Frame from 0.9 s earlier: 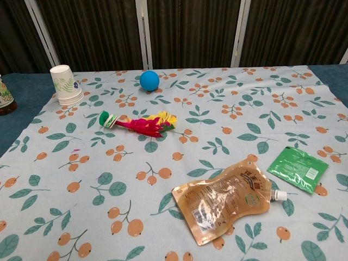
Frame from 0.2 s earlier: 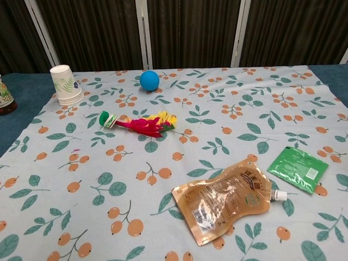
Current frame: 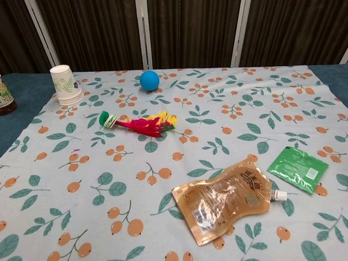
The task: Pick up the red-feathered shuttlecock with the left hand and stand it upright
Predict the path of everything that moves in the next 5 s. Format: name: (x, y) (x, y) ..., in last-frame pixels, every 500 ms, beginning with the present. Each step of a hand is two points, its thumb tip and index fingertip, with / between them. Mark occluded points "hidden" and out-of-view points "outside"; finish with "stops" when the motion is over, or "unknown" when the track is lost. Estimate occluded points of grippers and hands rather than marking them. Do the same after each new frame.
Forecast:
red-feathered shuttlecock: (140, 124) (140, 124) (140, 124) (140, 124) (140, 124) (140, 124) (140, 122) (135, 116) (116, 101) (93, 94) (82, 108)
left five-fingered robot hand: outside (51, 98)/(63, 79) (121, 109)/(128, 96) (147, 118)/(149, 110) (155, 126)/(157, 117) (157, 127)/(159, 120) (156, 124)/(157, 118) (146, 112)/(149, 108) (111, 88)/(115, 80) (78, 71)/(81, 61) (70, 85)/(73, 75)

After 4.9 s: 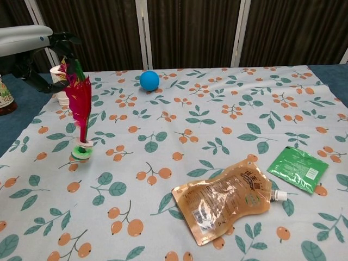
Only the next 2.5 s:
red-feathered shuttlecock: (79, 107) (91, 115) (99, 117) (77, 122) (71, 122) (72, 121)
left five-fingered robot hand: (68, 83)/(71, 73) (79, 93)/(81, 84) (90, 98)/(92, 89) (70, 107)/(83, 93) (32, 95)/(53, 50) outside

